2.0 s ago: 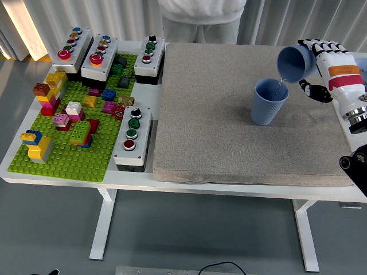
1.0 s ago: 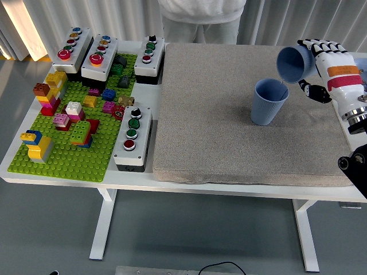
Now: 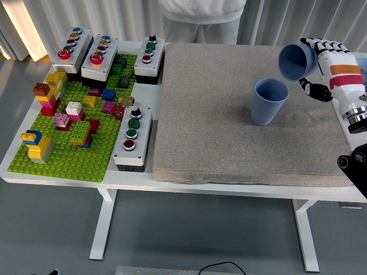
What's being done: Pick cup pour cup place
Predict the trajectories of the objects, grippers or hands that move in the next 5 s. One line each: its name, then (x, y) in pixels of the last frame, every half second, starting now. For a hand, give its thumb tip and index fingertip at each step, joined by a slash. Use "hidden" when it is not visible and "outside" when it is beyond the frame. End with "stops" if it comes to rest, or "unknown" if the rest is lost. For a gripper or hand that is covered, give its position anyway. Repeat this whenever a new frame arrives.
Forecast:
blue plastic cup: (300, 61) (307, 59) (311, 73) (313, 85) (313, 92) (312, 99) (310, 102) (308, 102) (307, 102) stops
right robot hand: (301, 79)/(299, 44) (300, 78)/(306, 44) (303, 83)/(318, 65) (303, 90)/(325, 80) (303, 97)/(325, 86) (301, 105)/(323, 93) (299, 108)/(321, 95) (298, 108)/(320, 95) (296, 109)/(319, 95) (295, 111)/(318, 96) (294, 115)/(318, 99)
human hand on the left: outside (138, 5)/(146, 6) (158, 17)/(159, 20) (200, 24)/(196, 28) (257, 31)/(252, 36) (318, 45)/(313, 49) outside outside outside outside outside

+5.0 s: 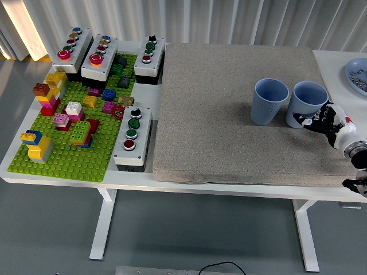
right robot hand: (294, 115)/(318, 99) (295, 115)/(318, 98) (294, 118)/(318, 100) (296, 118)/(319, 100) (298, 121)/(321, 101) (304, 123)/(324, 101) (321, 125)/(337, 99) (333, 119)/(352, 92) outside outside outside

